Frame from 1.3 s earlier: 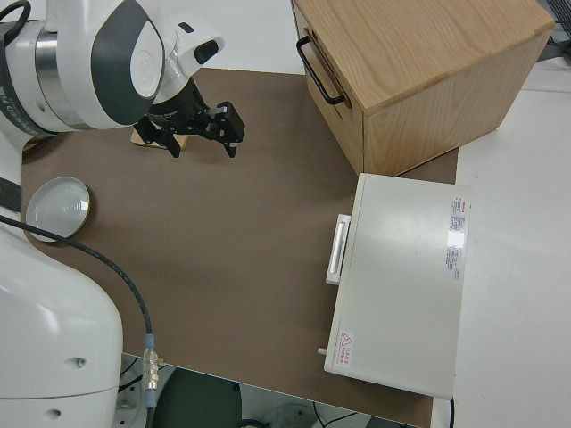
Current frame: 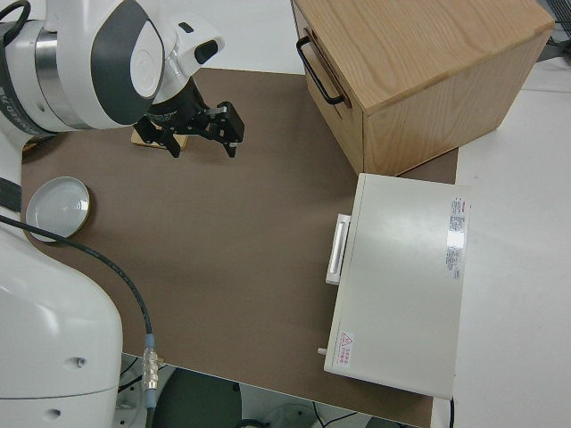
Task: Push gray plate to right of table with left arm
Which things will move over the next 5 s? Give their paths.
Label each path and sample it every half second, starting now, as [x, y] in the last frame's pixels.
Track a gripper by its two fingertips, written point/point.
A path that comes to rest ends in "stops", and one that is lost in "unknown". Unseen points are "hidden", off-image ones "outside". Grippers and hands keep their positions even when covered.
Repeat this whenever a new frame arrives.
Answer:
gray plate: [58, 209] [58, 209] [58, 209] [58, 209] [58, 209] [58, 209] [62, 210] [71, 213] [95, 218] [130, 224] [165, 230]
left gripper: outside outside outside outside outside outside [37, 215]/[40, 211] [45, 217]/[48, 213] [67, 222]/[70, 218] [100, 229]/[103, 226] [134, 237]/[136, 233]

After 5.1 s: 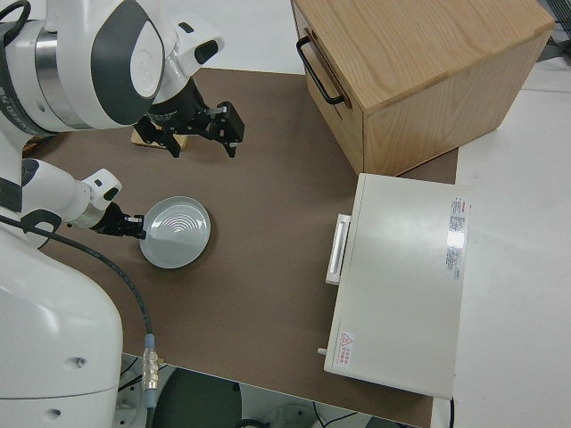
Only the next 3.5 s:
gray plate: [175, 232] [186, 235] [197, 238] [202, 239] stops
left gripper: [143, 239]/[145, 235] [154, 242]/[157, 238] [165, 244]/[168, 241] [136, 231]/[152, 228] [81, 208]/[116, 205] outside outside outside

